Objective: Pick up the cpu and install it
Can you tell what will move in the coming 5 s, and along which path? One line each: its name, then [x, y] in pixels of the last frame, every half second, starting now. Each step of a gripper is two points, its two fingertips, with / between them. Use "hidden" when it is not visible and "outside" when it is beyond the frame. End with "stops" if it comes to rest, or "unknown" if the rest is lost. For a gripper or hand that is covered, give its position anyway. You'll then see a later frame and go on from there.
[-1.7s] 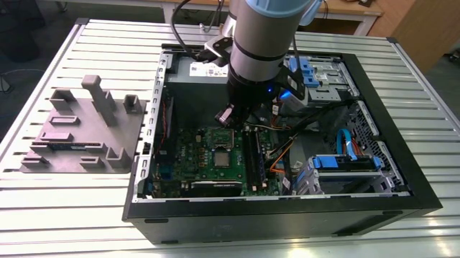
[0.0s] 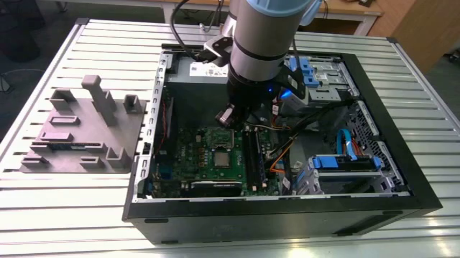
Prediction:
metal CPU socket load plate: [222, 135] [222, 135] [222, 136] [222, 137] [222, 138] [222, 144] [222, 150] [221, 157] stops

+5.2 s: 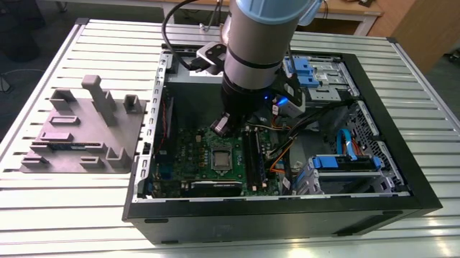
gripper: [235, 138]/[235, 138] [229, 139]/[229, 139] [229, 140]/[229, 140] [229, 141]/[229, 141] [229, 141]/[229, 141] [229, 141]/[229, 141] [235, 141]/[235, 141] [244, 139]/[244, 139] [248, 135]/[248, 135] [249, 130]/[249, 130] [248, 127]/[248, 127]

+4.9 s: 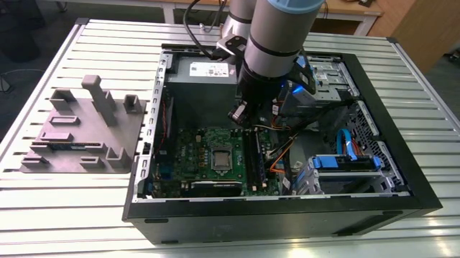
gripper: [248, 127]/[248, 127] [246, 127]/[246, 127] [245, 128]/[244, 128] [244, 129]/[244, 129] [244, 131]/[244, 131] [243, 132]/[243, 132] [242, 134]/[242, 134] [242, 134]/[242, 135] [241, 136]/[241, 136] stops

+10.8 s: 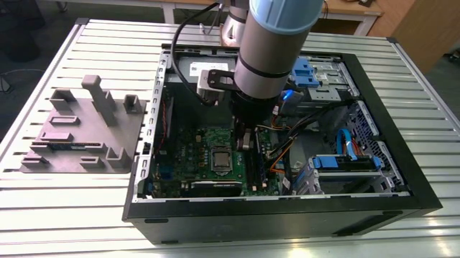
thin metal socket lever: [233, 140] [233, 143] [233, 145] [233, 148] [234, 151] [234, 154] [234, 156] [233, 157] stops
gripper: [240, 150]/[240, 150] [240, 152]/[240, 153] [240, 156]/[240, 156] [240, 157]/[240, 158] [240, 160]/[240, 160] [240, 163]/[240, 163] [240, 166]/[240, 166] [239, 167]/[239, 167] stops

